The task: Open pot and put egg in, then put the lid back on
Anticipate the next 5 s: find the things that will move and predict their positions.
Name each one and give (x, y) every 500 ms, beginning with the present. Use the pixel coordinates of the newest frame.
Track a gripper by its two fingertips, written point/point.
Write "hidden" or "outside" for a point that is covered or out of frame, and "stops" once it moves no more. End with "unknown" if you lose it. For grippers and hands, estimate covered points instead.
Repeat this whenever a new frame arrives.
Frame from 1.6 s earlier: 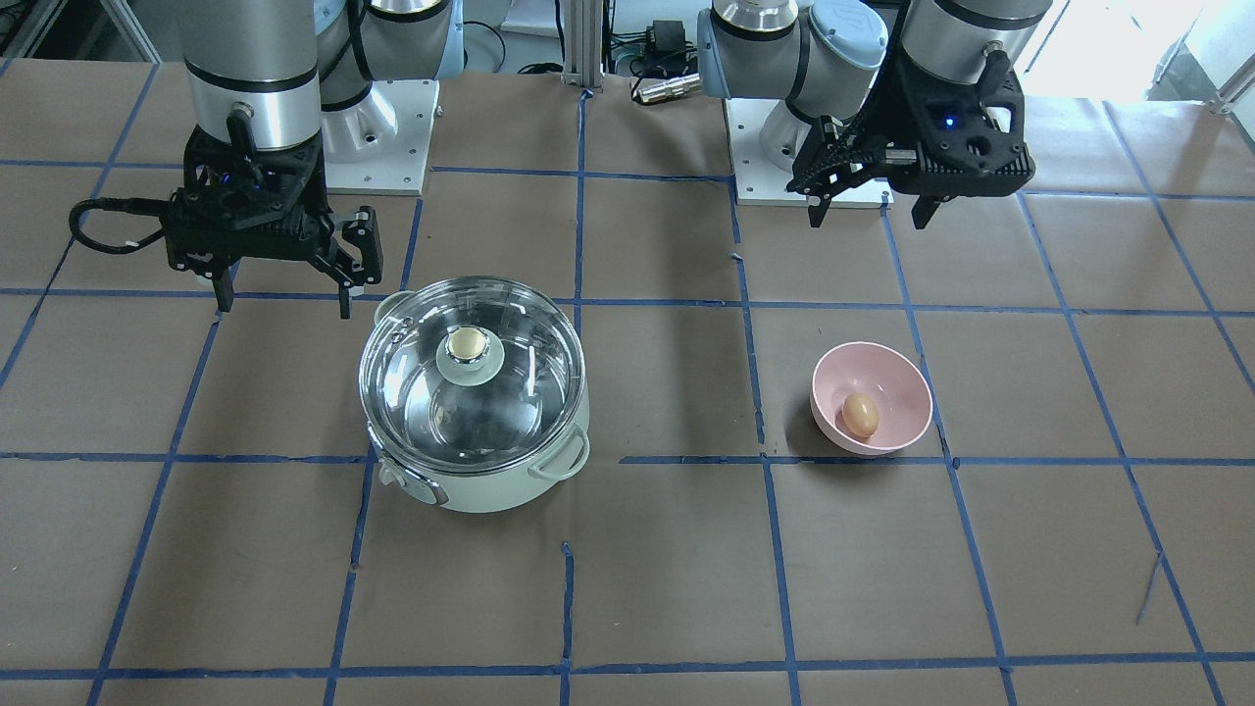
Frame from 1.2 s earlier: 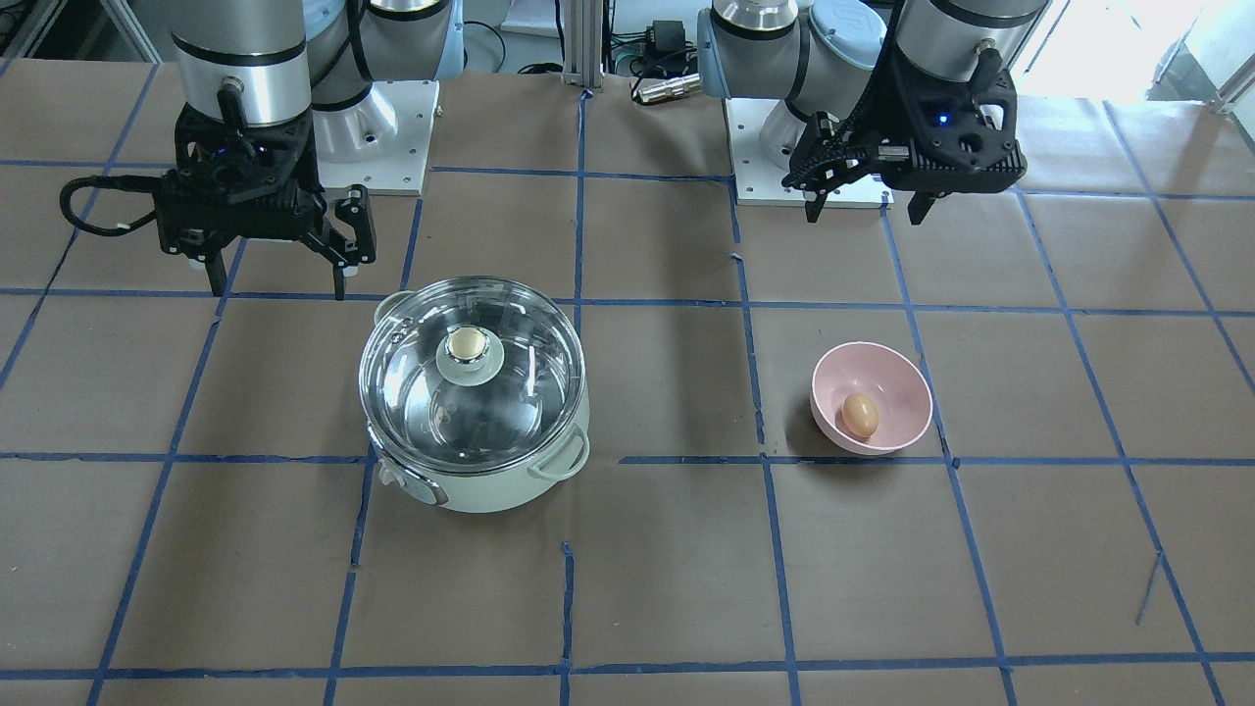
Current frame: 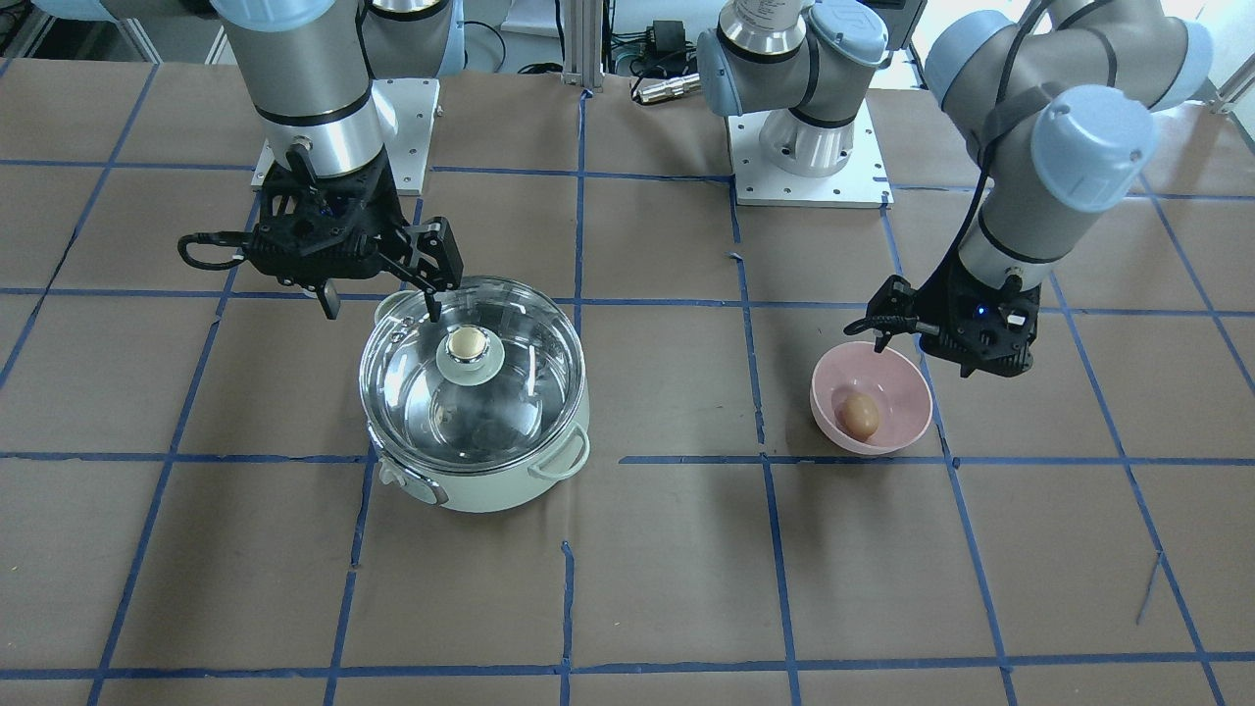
glass pot lid: (473, 373) (473, 373) (473, 373) (473, 373) (473, 373) (464, 370) (368, 346) (275, 323) (234, 313) (215, 312) (197, 311)
robot's left gripper: (958, 369)/(879, 346) (938, 394)/(864, 375) (911, 392)/(841, 385) (901, 390)/(834, 389) (894, 383)/(830, 389) (891, 386)/(828, 396) (892, 391)/(829, 401) (893, 397)/(830, 406) (894, 411)/(830, 417) (888, 415)/(832, 420) (875, 417)/(841, 420)
robot's right gripper: (435, 316)/(342, 314) (505, 352)/(420, 349) (513, 368)/(430, 365) (508, 367)/(431, 363) (494, 363)/(446, 360) (489, 360)/(444, 357) (424, 332)/(372, 328) (294, 305)/(238, 300) (246, 298)/(189, 293) (223, 294)/(166, 287) (199, 296)/(143, 288)

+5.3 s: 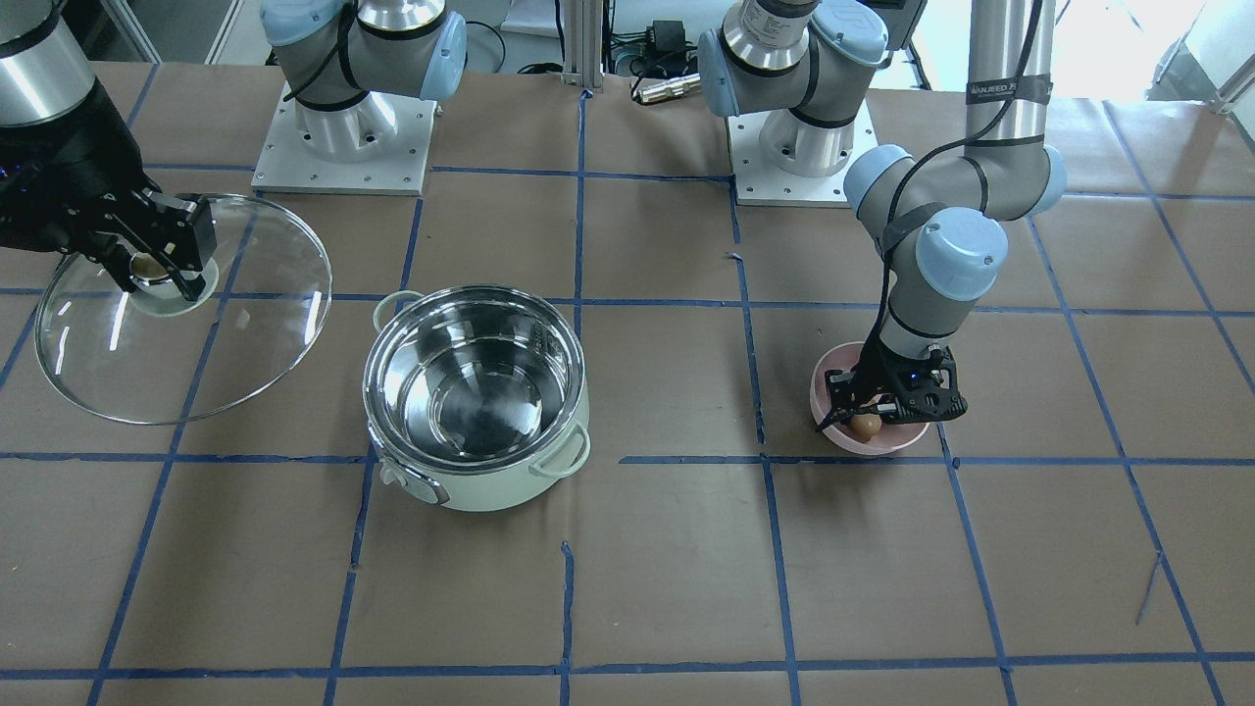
glass pot lid: (184, 310) (172, 308) (161, 306) (157, 306) (157, 306) (179, 307) (203, 309) (260, 317) (377, 338) (488, 357) (480, 363)
brown egg: (865, 420) (828, 407) (792, 394) (679, 382) (533, 371) (531, 387) (535, 405) (537, 416) stops
robot's left gripper: (875, 418)/(842, 421) (885, 423)/(852, 426) (846, 405)/(807, 406) (667, 368)/(625, 364) (546, 379)/(506, 370) (529, 390)/(477, 379) (656, 374)/(565, 360) (858, 266)/(766, 268) (928, 216)/(833, 222) (926, 222)/(831, 224) (929, 228)/(831, 225)
robot's right gripper: (197, 295)/(141, 288) (201, 293)/(146, 286) (184, 294)/(129, 286) (164, 294)/(110, 285) (167, 295)/(113, 286) (166, 295)/(112, 287) (172, 296)/(119, 287) (283, 300)/(233, 292) (469, 333)/(422, 326) (506, 348)/(463, 342) (499, 354)/(455, 349)

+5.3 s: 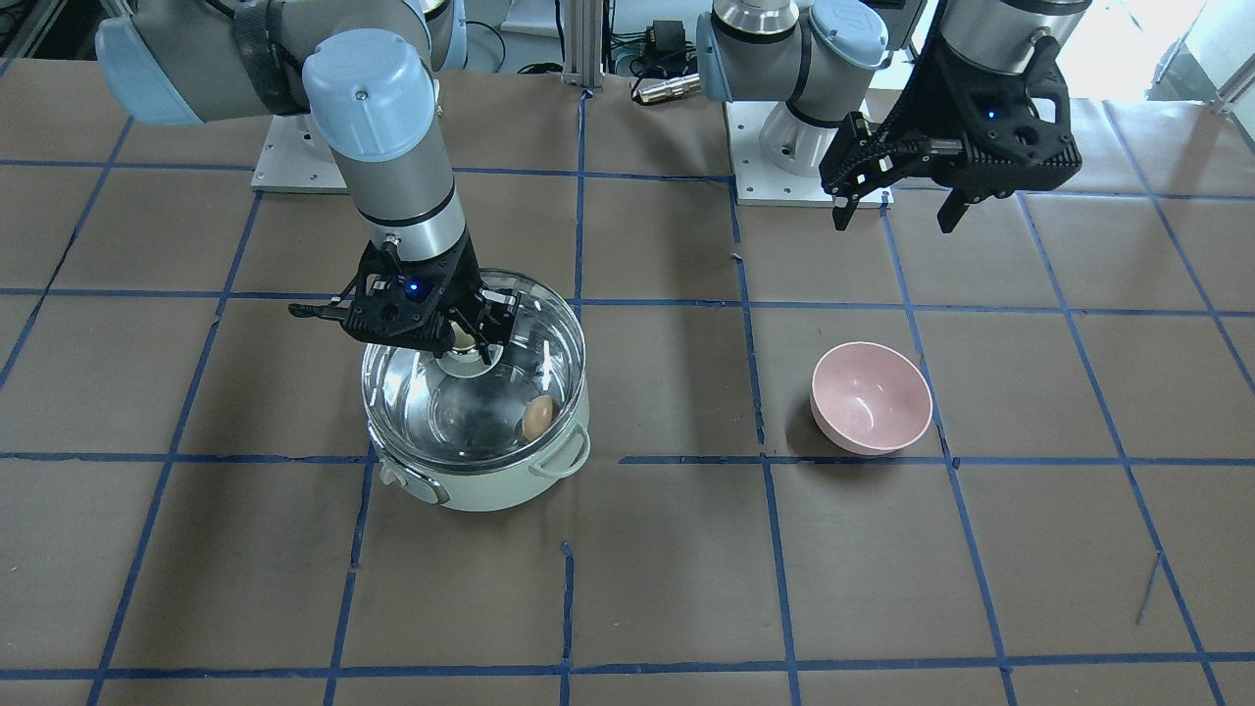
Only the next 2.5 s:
robot's right gripper: (490, 356)/(447, 351) (489, 355)/(445, 350) (490, 355)/(446, 349) (495, 355)/(441, 348) (465, 364)/(380, 356) (328, 310)/(234, 300)

